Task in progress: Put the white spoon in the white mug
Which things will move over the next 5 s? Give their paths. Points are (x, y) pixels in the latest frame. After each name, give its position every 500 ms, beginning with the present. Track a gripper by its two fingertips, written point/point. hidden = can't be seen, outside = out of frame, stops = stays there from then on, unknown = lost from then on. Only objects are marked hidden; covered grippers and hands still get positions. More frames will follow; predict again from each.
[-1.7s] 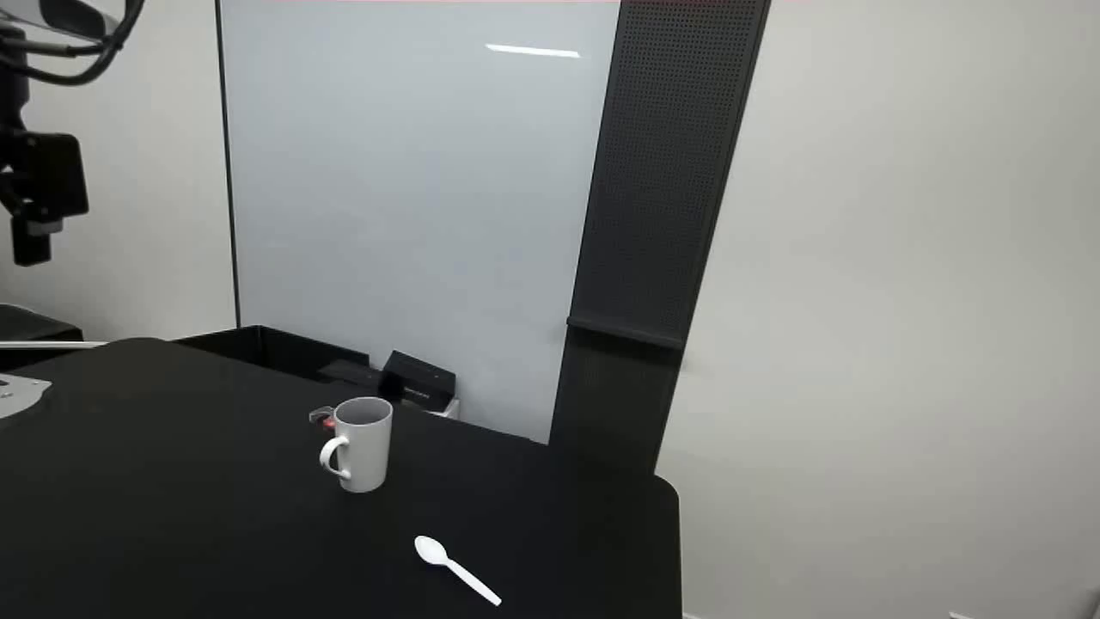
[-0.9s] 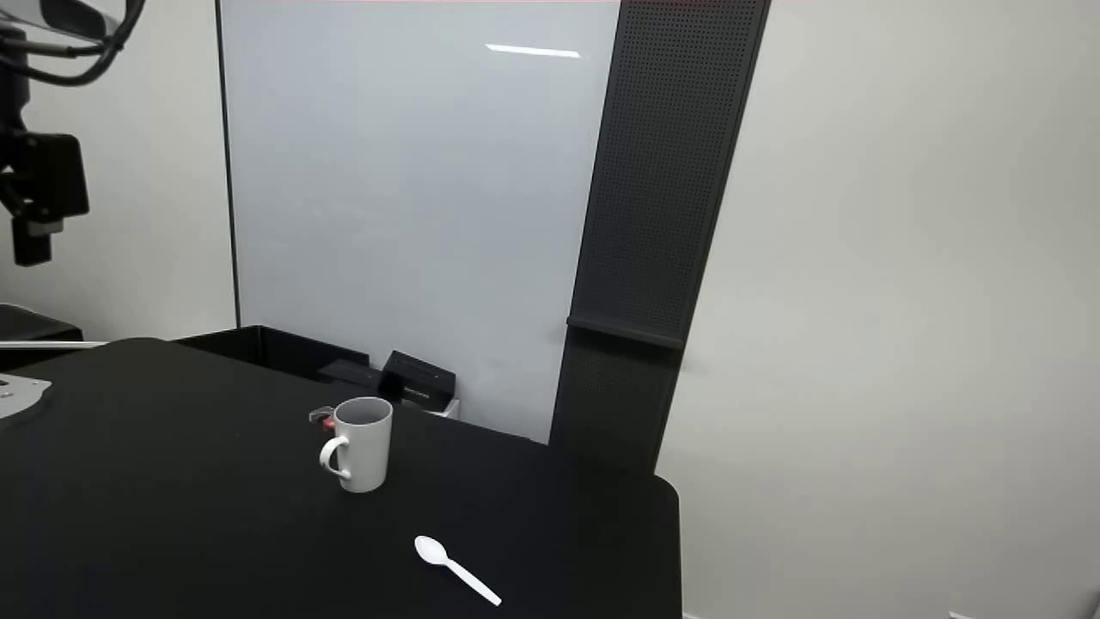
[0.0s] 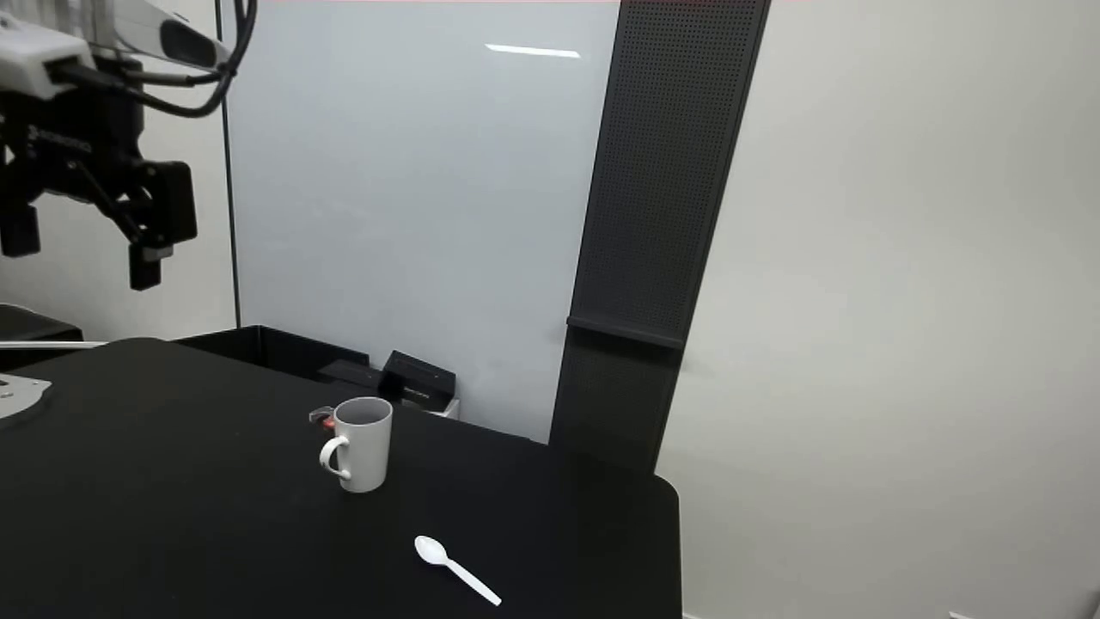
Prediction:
black two-finger gripper: (21, 253)/(146, 287) (136, 308)/(269, 309) (236, 342)/(361, 317) (280, 353)/(393, 316) (289, 356)/(399, 316) (289, 356)/(399, 316) (303, 363)/(407, 322) (339, 380)/(429, 337) (375, 397)/(450, 352) (404, 416)/(472, 372) (433, 434)/(494, 391)

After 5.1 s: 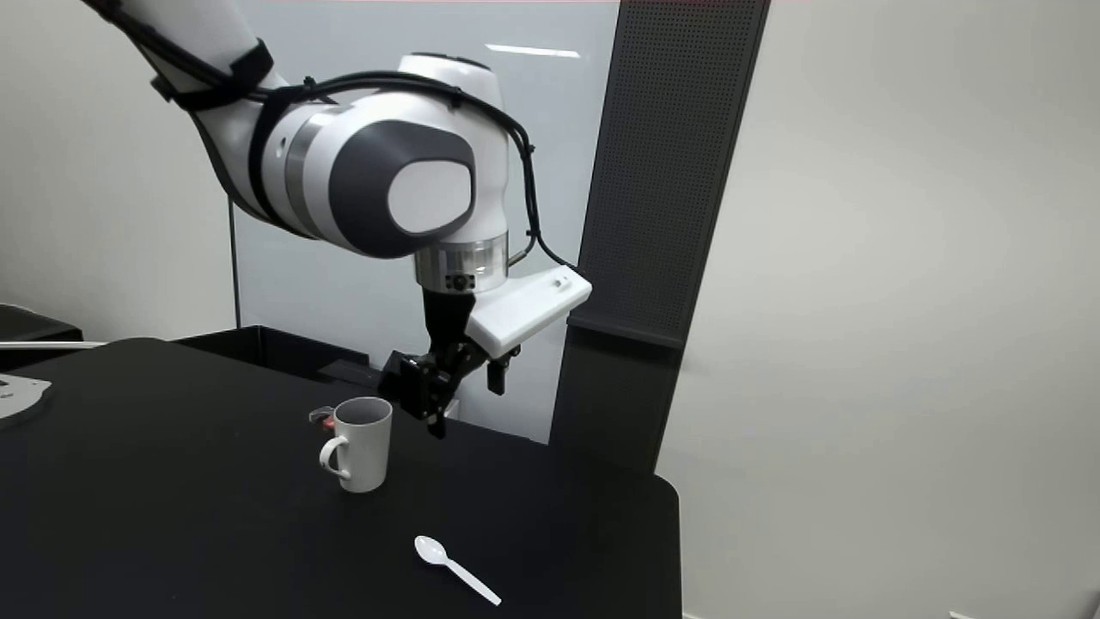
black two-finger gripper: (437, 437)/(497, 394) (435, 461)/(495, 417) (434, 484)/(493, 440) (433, 497)/(492, 452) (433, 498)/(491, 452) (421, 501)/(478, 457) (406, 517)/(459, 474) (434, 526)/(485, 484) (443, 544)/(495, 503) (444, 558)/(495, 516) (434, 567)/(485, 524)

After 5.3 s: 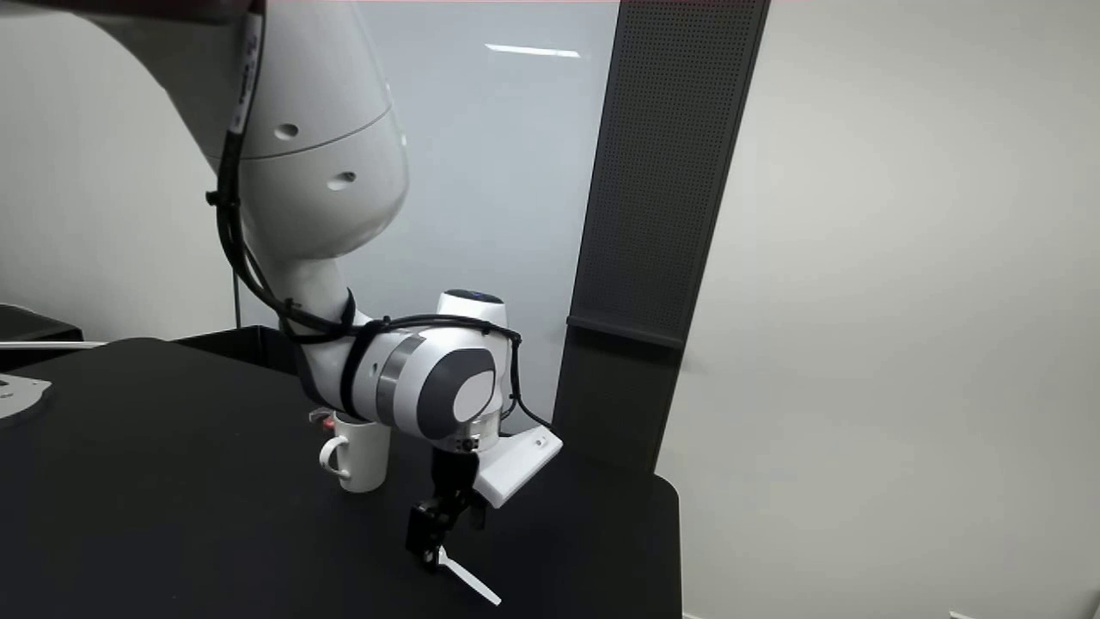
white plastic spoon: (454, 567) (454, 568) (455, 569) (458, 559) (467, 527) (469, 489) (459, 440) (442, 395) (410, 371) (382, 368) (364, 373)
black two-finger gripper: (428, 573)/(478, 530) (425, 569)/(461, 538) (423, 566)/(444, 546) (424, 554)/(436, 542) (434, 524)/(446, 512) (437, 488)/(449, 476) (427, 440)/(438, 429) (411, 394)/(421, 384) (380, 365)/(391, 357) (354, 359)/(365, 350) (337, 362)/(347, 354)

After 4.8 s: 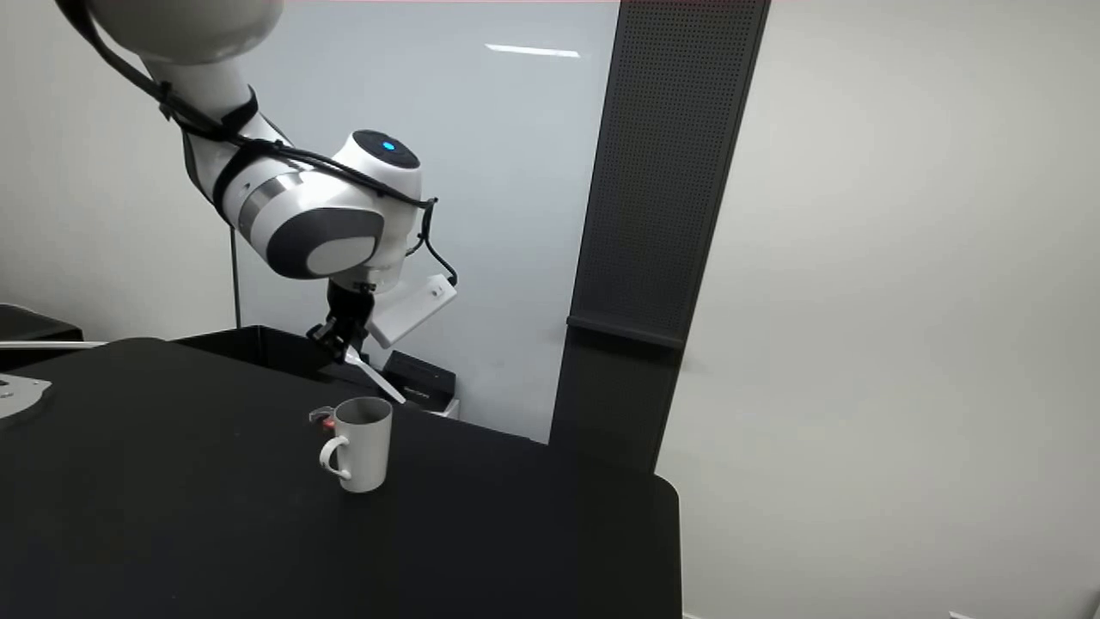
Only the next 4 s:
white plastic spoon: (369, 371) (355, 376) (346, 383) (342, 397) (352, 425) (354, 439) stops
black two-finger gripper: (342, 361)/(352, 352) (329, 364)/(339, 356) (321, 368)/(331, 360) (316, 382)/(327, 373) (314, 406)/(344, 387) (297, 396)/(344, 368) (301, 398)/(350, 369) (316, 418)/(367, 385) (333, 419)/(371, 381)

